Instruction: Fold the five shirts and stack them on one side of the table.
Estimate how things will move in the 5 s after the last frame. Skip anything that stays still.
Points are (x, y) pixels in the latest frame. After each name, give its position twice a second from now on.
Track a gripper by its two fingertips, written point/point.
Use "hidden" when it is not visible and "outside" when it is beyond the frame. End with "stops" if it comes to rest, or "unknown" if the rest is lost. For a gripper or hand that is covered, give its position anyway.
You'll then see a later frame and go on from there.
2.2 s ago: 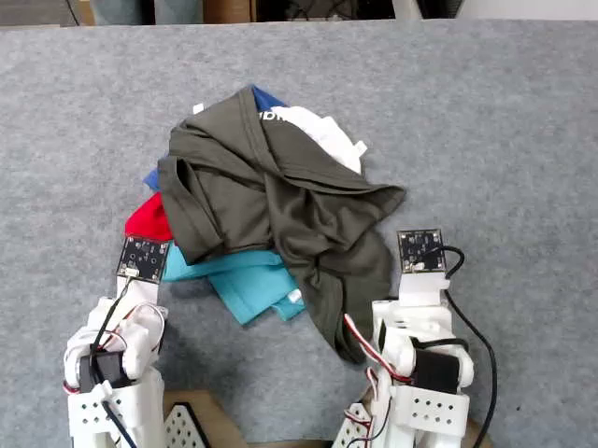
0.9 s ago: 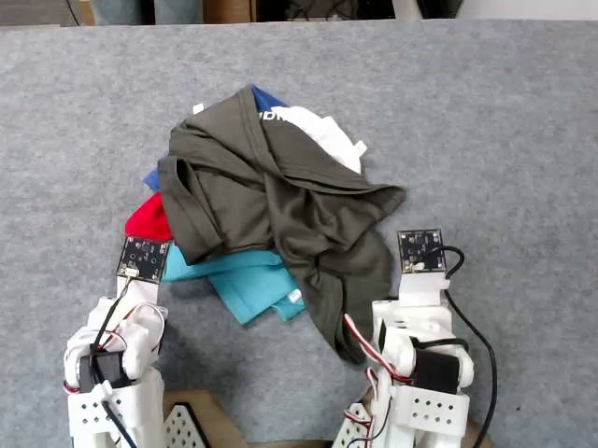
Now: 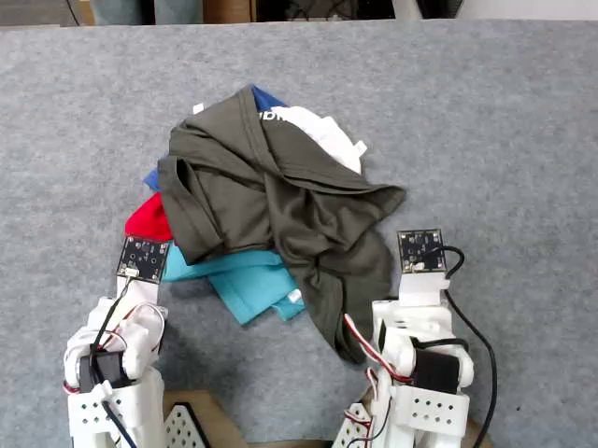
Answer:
olive green shirt: (278, 208) (278, 208) (278, 208) (278, 208) (278, 208) (278, 208) (278, 208) (278, 208) (341, 209) (404, 210) (469, 244)
left gripper: (134, 301)/(143, 302) (134, 301)/(143, 302) (134, 301)/(143, 302) (134, 301)/(143, 302) (134, 301)/(143, 302) (123, 290)/(136, 291) (98, 264)/(118, 263) (86, 263)/(147, 266) (78, 263)/(141, 265) (71, 263)/(135, 264) (110, 231)/(178, 231)
right gripper: (409, 299)/(419, 299) (409, 299)/(419, 299) (409, 299)/(419, 299) (410, 279)/(424, 282) (411, 255)/(431, 261) (393, 247)/(423, 248) (348, 265)/(392, 248) (325, 273)/(355, 259) (455, 261)/(475, 258) (585, 250)/(594, 256) outside

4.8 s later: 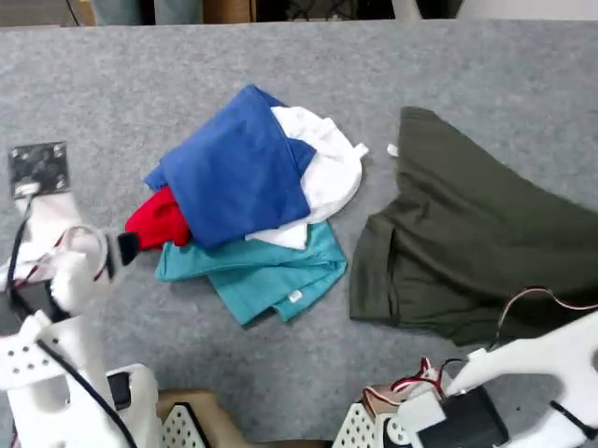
olive green shirt: (472, 245) (465, 243) (460, 242) (457, 242) (457, 242) (457, 242) (457, 242) (457, 242) (457, 242) (457, 242) (459, 250)
blue shirt: (233, 169) (234, 169) (223, 163) (180, 152) (42, 130) hidden hidden hidden hidden hidden hidden
white shirt: (301, 177) (301, 177) (291, 171) (246, 161) (84, 159) (25, 170) (17, 173) (15, 174) (13, 175) (6, 169) (5, 170)
teal shirt: (255, 259) (255, 259) (247, 253) (219, 239) (139, 209) (98, 203) (90, 203) (88, 203) (86, 203) (83, 203) (82, 207)
red shirt: (178, 216) (178, 216) (166, 210) (138, 205) (74, 213) (48, 212) (43, 212) (41, 213) (40, 214) (36, 216) (36, 220)
left gripper: (67, 245)/(138, 241) (175, 208)/(236, 215) (212, 186)/(250, 194) (204, 175)/(216, 178) outside outside outside outside outside outside outside
right gripper: outside (482, 261)/(516, 273) (476, 263)/(507, 275) (468, 266)/(495, 277) (468, 266)/(495, 277) (462, 257)/(491, 267) (483, 252)/(512, 262) (512, 249)/(539, 260) (540, 245)/(566, 258) outside outside

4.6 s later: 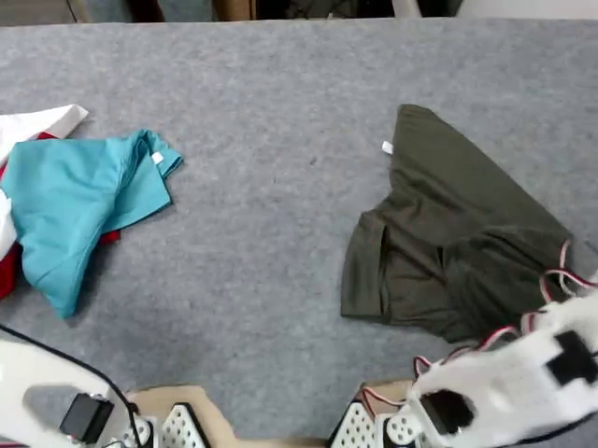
olive green shirt: (457, 242) (459, 252) (462, 262) stops
white shirt: (5, 168) (5, 170) (5, 173) (3, 180) (2, 186) (3, 188) (5, 190) (5, 190) (2, 168) hidden hidden
teal shirt: (82, 203) (82, 208) (82, 212) (78, 222) (76, 228) (76, 228) (76, 228) (76, 228) (33, 215) (23, 214) (13, 213)
red shirt: (36, 217) (36, 221) (36, 225) (32, 235) (30, 241) (30, 241) (30, 241) (30, 241) (19, 237) (14, 233) (8, 229)
left gripper: outside outside outside outside outside outside outside (51, 202)/(97, 198) (7, 202)/(21, 198) outside outside
right gripper: outside outside outside outside outside outside (572, 273)/(596, 287) (435, 237)/(465, 241) (432, 238)/(462, 242) (411, 226)/(443, 225) (390, 213)/(424, 209)

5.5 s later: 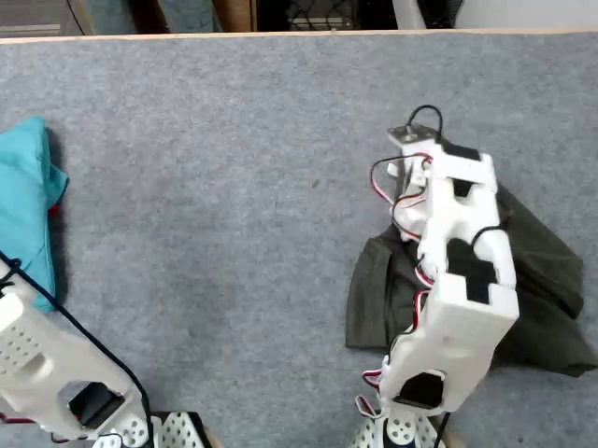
olive green shirt: (462, 264) (448, 271) (234, 218) (317, 232) (355, 235) stops
left gripper: outside outside outside outside (2, 177)/(50, 157) (9, 199)/(64, 183) (20, 228)/(77, 215) (21, 240)/(77, 227) (19, 241)/(75, 228) (19, 241)/(75, 228) (31, 236)/(89, 224)
right gripper: (412, 237)/(426, 235) (396, 209)/(407, 207) (273, 193)/(283, 187) (390, 202)/(400, 201) (457, 217)/(476, 218) (439, 239)/(468, 238) (366, 254)/(398, 251) (317, 259)/(347, 256) (308, 266)/(332, 263) (313, 275)/(331, 272) (348, 280)/(365, 276)

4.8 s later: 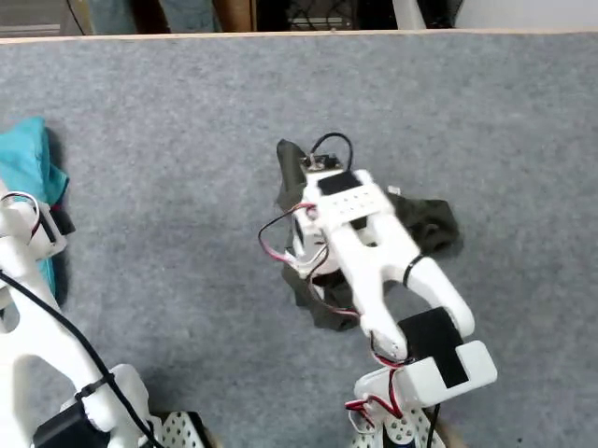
olive green shirt: (356, 237) (356, 237) (356, 237) (357, 239) (381, 240) (381, 242) (343, 231) (297, 219) (284, 220) (314, 241) (324, 252)
left gripper: (19, 241)/(75, 228) (49, 228)/(110, 220) (131, 197)/(197, 190) (238, 176)/(291, 170) (334, 202)/(354, 204) (316, 163)/(327, 166) (240, 161)/(250, 162) (156, 172)/(166, 173) (99, 189)/(115, 190) (95, 234)/(119, 241) (104, 282)/(126, 286)
right gripper: (318, 278)/(332, 274) (394, 283)/(414, 278) (422, 272)/(447, 268) (403, 262)/(419, 260) (462, 272)/(474, 274) (533, 271)/(548, 278) (473, 249)/(488, 254) (381, 222)/(394, 224) (363, 215)/(375, 215) (437, 244)/(454, 241) (453, 248)/(478, 245)

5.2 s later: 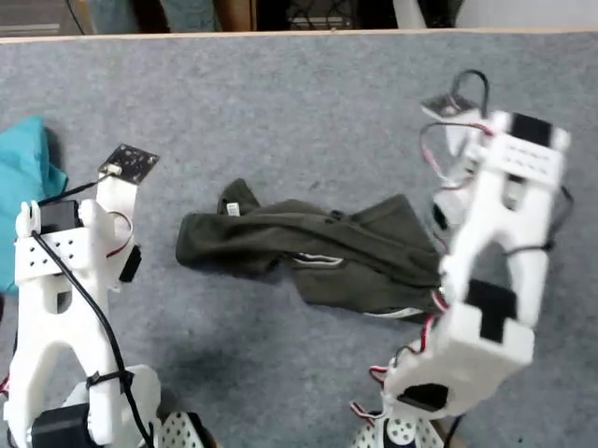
olive green shirt: (324, 252) (324, 252) (324, 252) (324, 252) (324, 252) (325, 250) (332, 240) (376, 220) (388, 225) (381, 228) (369, 215)
left gripper: (105, 285)/(125, 280) (110, 287)/(131, 281) (112, 289)/(131, 286) (112, 289)/(131, 286) (112, 289)/(131, 286) (112, 284)/(131, 280) (110, 257)/(132, 251) (194, 183)/(218, 177) (306, 159)/(331, 154) (321, 191)/(333, 191) (287, 143)/(297, 141)
right gripper: (441, 229)/(466, 229) (398, 216)/(426, 213) (388, 205)/(415, 204) (387, 206)/(408, 205) (387, 207)/(401, 205) (393, 199)/(404, 198) (408, 165)/(420, 165) (515, 164)/(525, 168) (538, 187)/(548, 190) (520, 186)/(531, 189) (497, 174)/(507, 177)

